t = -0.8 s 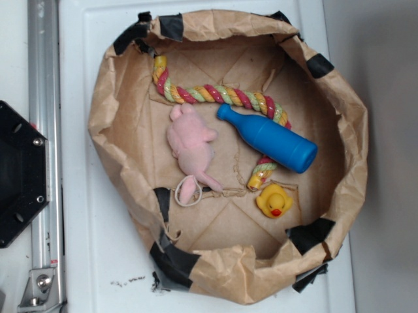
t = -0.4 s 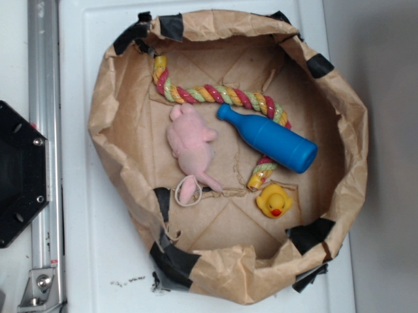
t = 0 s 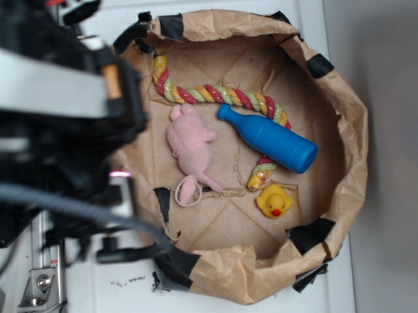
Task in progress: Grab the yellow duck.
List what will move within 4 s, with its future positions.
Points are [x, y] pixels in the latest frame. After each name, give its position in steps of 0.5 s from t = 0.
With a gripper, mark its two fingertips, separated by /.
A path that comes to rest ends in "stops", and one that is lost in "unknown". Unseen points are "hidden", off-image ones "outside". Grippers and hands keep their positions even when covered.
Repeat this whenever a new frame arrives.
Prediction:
blue plastic bottle: [272, 140] [272, 140] [272, 140] [272, 139] [272, 136] [259, 148] [246, 165] [241, 170] [238, 172]
multicolored twisted rope: [228, 112] [228, 112] [228, 112] [228, 112] [228, 112] [226, 119] [223, 129] [219, 134] [217, 137]
black robot gripper: [118, 104]/[114, 192] [169, 120]/[164, 196] [221, 135]/[214, 200] [265, 150]/[256, 206] [276, 165]/[266, 218] [271, 188]/[261, 231] [258, 211]/[249, 243] [254, 181]/[248, 211] [257, 128]/[250, 161]

